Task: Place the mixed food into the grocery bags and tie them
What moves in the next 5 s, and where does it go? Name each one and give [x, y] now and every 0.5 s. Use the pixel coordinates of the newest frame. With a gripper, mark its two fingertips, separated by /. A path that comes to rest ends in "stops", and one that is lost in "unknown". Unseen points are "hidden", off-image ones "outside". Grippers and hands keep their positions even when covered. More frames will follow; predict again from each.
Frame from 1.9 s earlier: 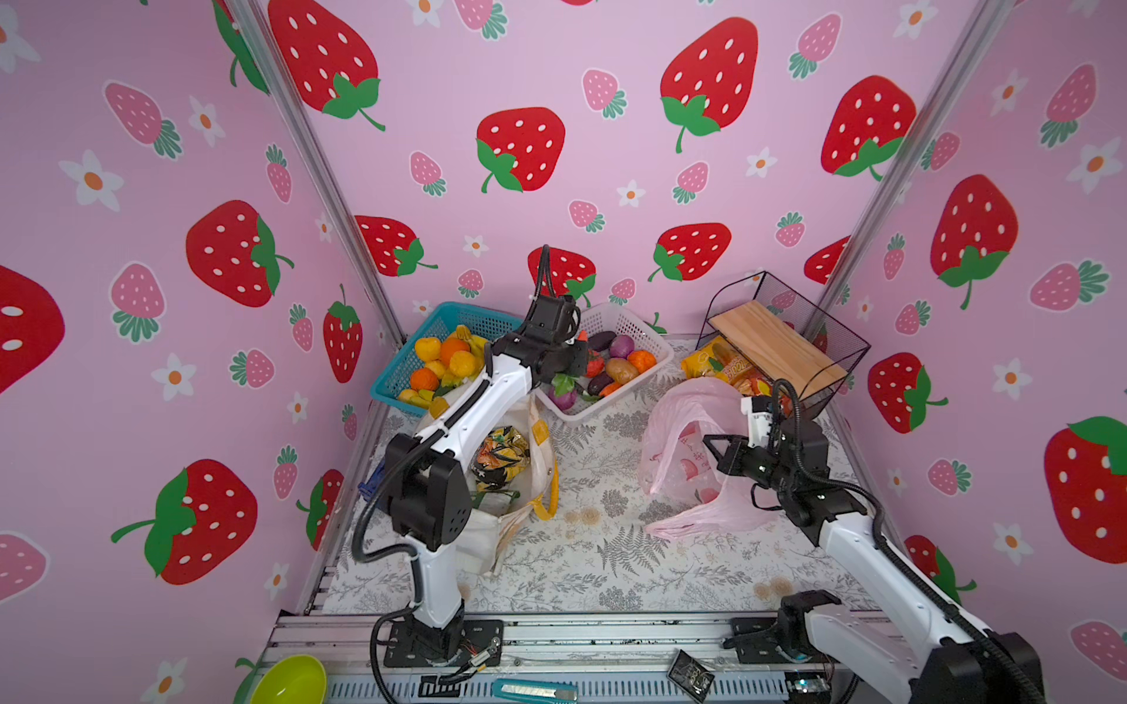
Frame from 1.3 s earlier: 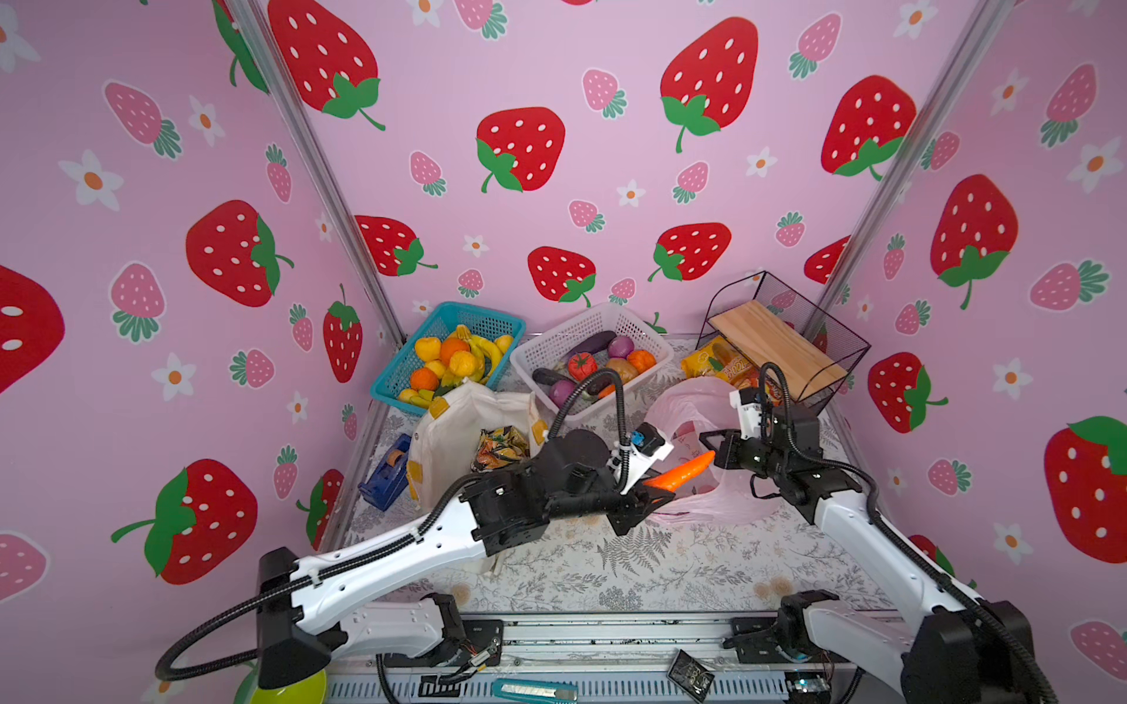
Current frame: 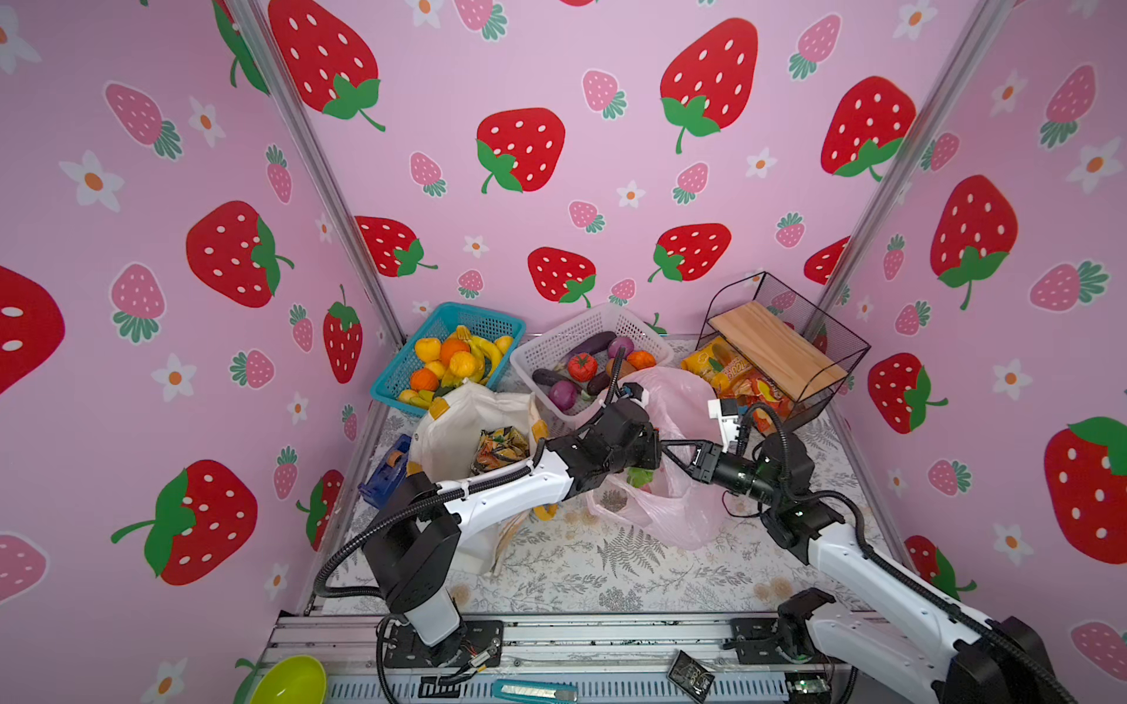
pink plastic bag: [667, 458] [687, 456] [703, 454] [703, 454] [703, 454] [697, 458] [697, 458] [703, 454] stops
purple onion: [563, 394] [563, 394] [563, 394] [563, 398] [563, 400] [565, 401] [578, 364] [641, 426] [680, 463] hidden [692, 466]
robot's left gripper: [651, 440]/[666, 441] [647, 444]/[675, 447] [644, 418]/[670, 432] [563, 365]/[597, 372] [557, 381]/[585, 395] [555, 388]/[577, 401] [555, 355]/[581, 365] [601, 424]/[628, 438] [676, 456]/[700, 474] [658, 449]/[684, 461] [669, 443]/[700, 451]
robot's right gripper: [660, 447]/[660, 447] [673, 433]/[673, 433] [699, 428]/[699, 428] [703, 426]/[703, 426] [704, 428]/[704, 428] [700, 433]/[700, 433] [701, 434]/[701, 434] [704, 433]/[704, 433] [701, 432]/[701, 432] stops

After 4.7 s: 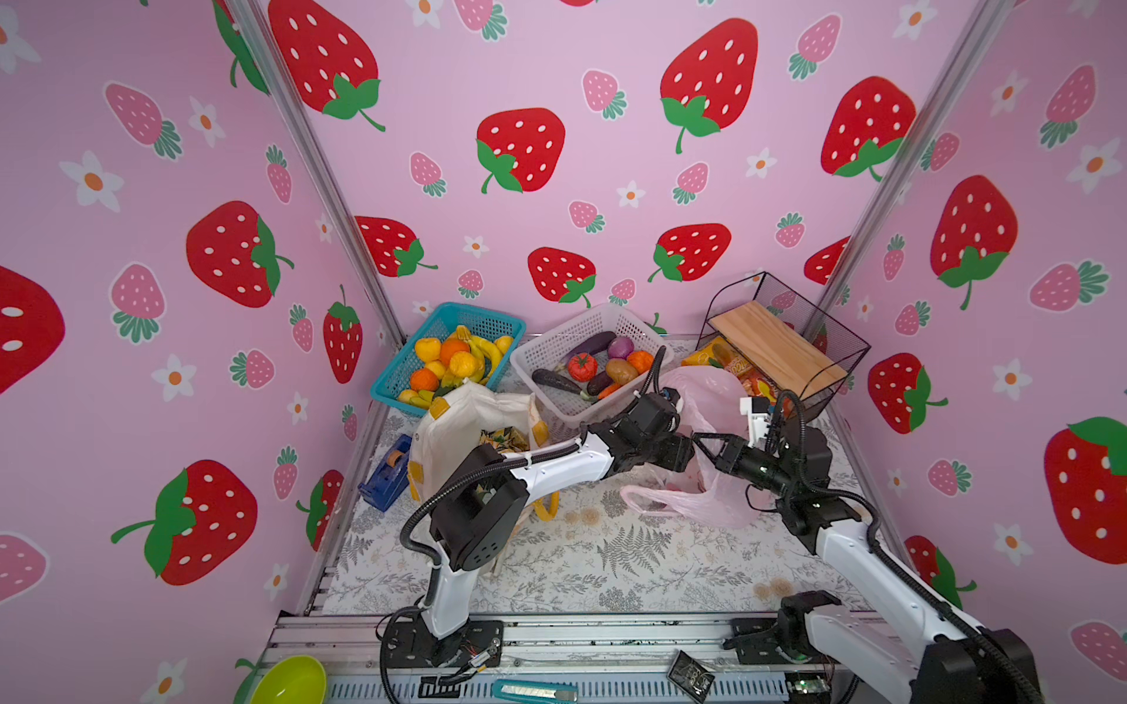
red tomato: [583, 366] [583, 366] [583, 366] hidden hidden hidden hidden hidden hidden [667, 458] [685, 448]
robot's left gripper: [666, 444]/[693, 452] [668, 442]/[700, 451] [655, 421]/[684, 434] [589, 371]/[620, 376] [565, 369]/[595, 371] [568, 367]/[598, 368] [573, 365]/[598, 366] [578, 333]/[607, 335] [599, 449]/[626, 462] [653, 454]/[679, 469] [653, 441]/[680, 454]

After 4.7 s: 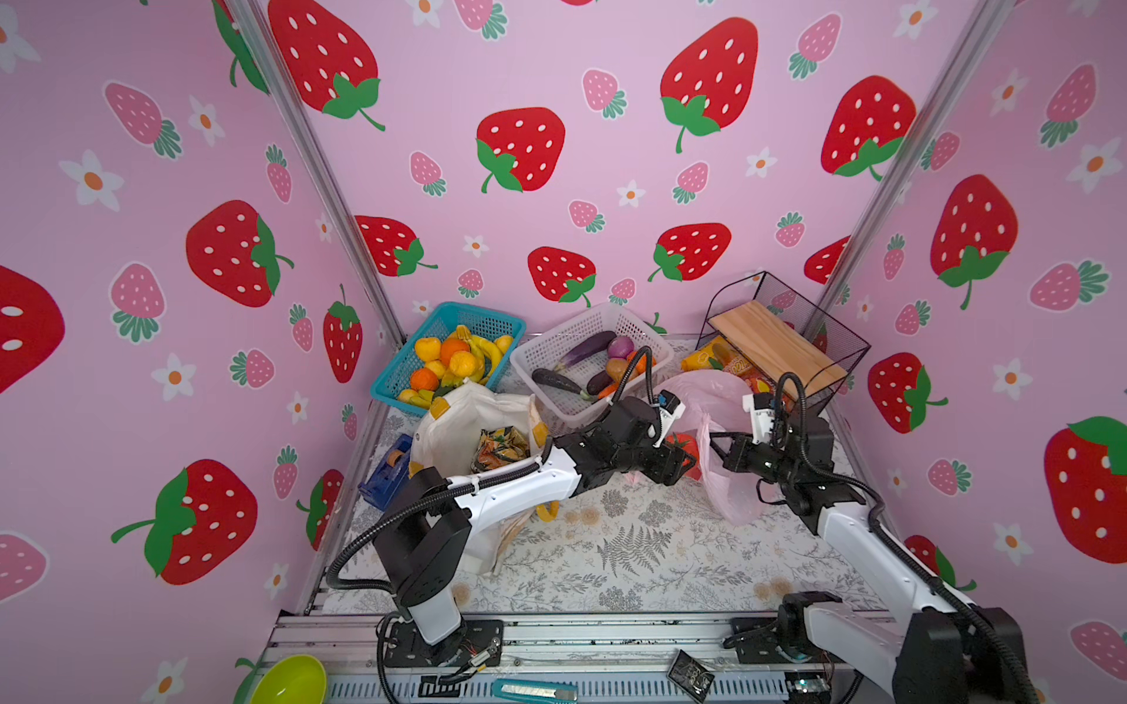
red tomato: [683, 449] [686, 447] [689, 448] [688, 448] [687, 457] [685, 466] [684, 466] [700, 474] [721, 484] stops
robot's left gripper: [668, 445]/[693, 461] [649, 439]/[676, 449] [679, 451]/[704, 464] [667, 442]/[694, 449] [669, 444]/[700, 452] [641, 453]/[671, 466] [620, 468]/[647, 472] [662, 450]/[664, 451] [675, 434]/[677, 434] [642, 421]/[656, 422] [594, 369]/[624, 370]
robot's right gripper: [706, 435]/[706, 435] [705, 435]/[705, 435] [700, 435]/[700, 435] [697, 436]/[697, 436] [697, 435]/[697, 435] [706, 434]/[706, 434] [706, 435]/[706, 435] [716, 433]/[716, 433] [739, 425]/[739, 425] stops

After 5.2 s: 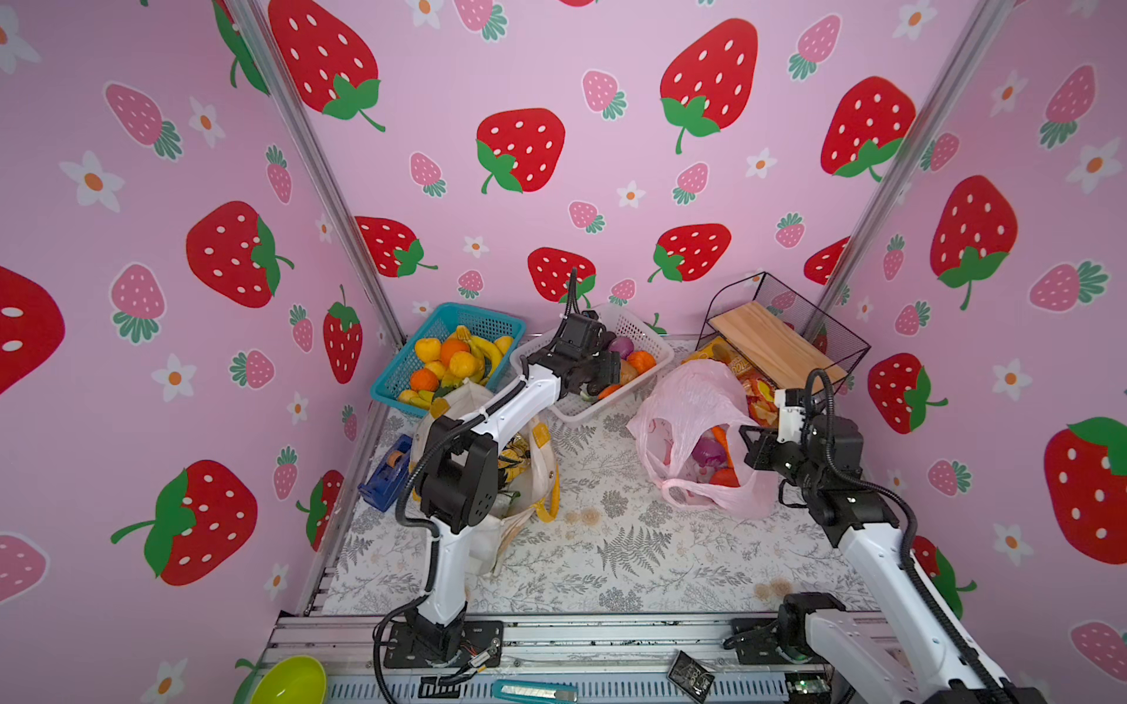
robot's left gripper: [590, 365]/[621, 366] [602, 363]/[633, 363] [610, 366]/[635, 365] [609, 348]/[621, 347] [602, 357]/[630, 355] [614, 370]/[633, 367] [615, 369]/[629, 366] [598, 368]/[614, 365] [614, 381]/[636, 377] [621, 382]/[641, 376] [623, 378]/[640, 373]

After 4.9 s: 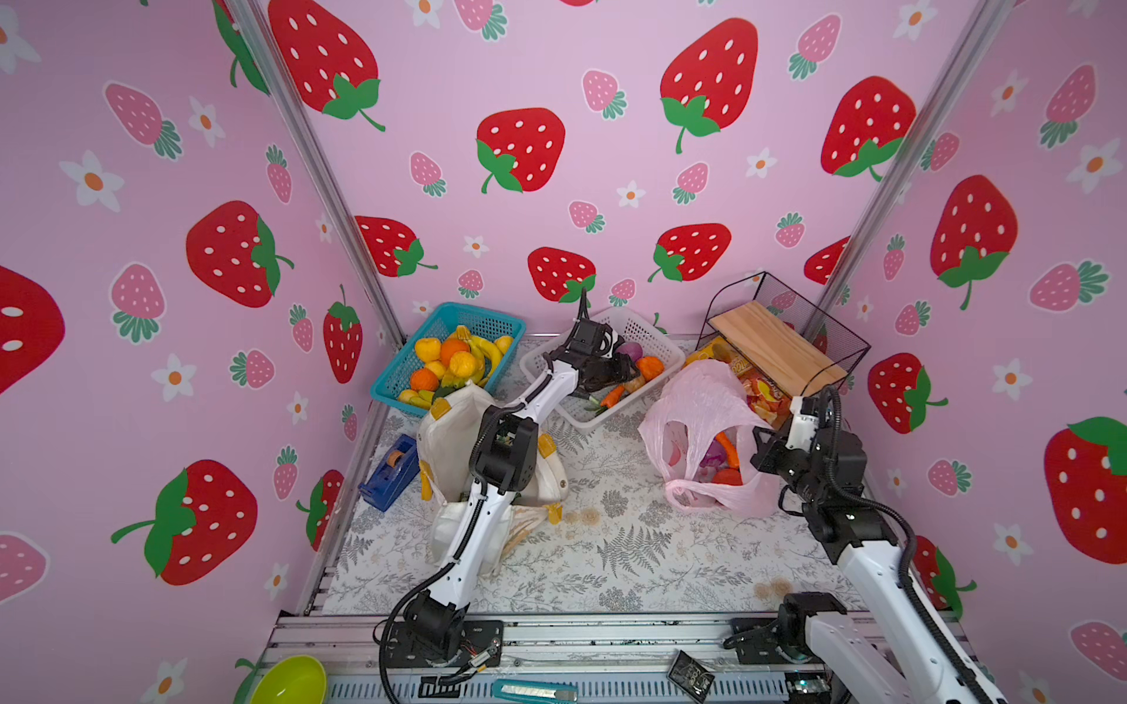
brown potato: [629, 378] [622, 377] [619, 366] [682, 426] [695, 440] hidden hidden [692, 433] [690, 433] [690, 433] hidden
robot's left gripper: [623, 378]/[640, 373] [612, 373]/[629, 368] [603, 350]/[621, 346] [688, 420]/[706, 436] [682, 439]/[701, 453] [669, 426]/[690, 433] [674, 420]/[706, 427] [664, 427]/[695, 437] [621, 462]/[649, 462] [649, 451]/[666, 450] [679, 442]/[679, 442]
robot's right gripper: [754, 427]/[754, 427] [753, 428]/[753, 428] [743, 431]/[743, 431] [729, 427]/[729, 427] [721, 428]/[721, 428] [708, 426]/[708, 426] [708, 427]/[708, 427] [715, 427]/[715, 427] [715, 427]/[715, 427] [715, 428]/[715, 428] [734, 421]/[734, 421]

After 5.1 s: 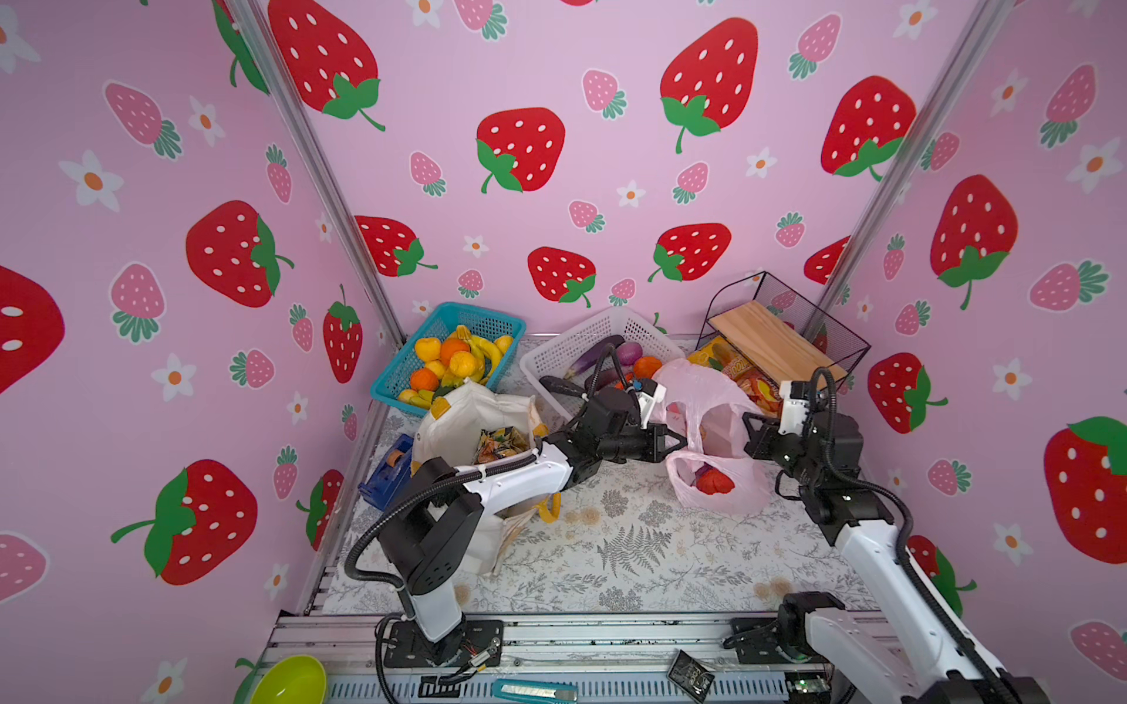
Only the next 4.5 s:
pink plastic bag: [718, 438] [720, 456] [708, 456] stops
red tomato: [713, 480] [690, 500] [674, 495] stops
robot's left gripper: [686, 442]/[686, 442] [677, 450]/[687, 451] [598, 396]/[623, 397] [578, 380]/[608, 386] [575, 400]/[602, 407] [575, 409]/[600, 417] [582, 404]/[592, 407] [579, 365]/[598, 370] [594, 387]/[614, 394] [603, 392]/[623, 399]

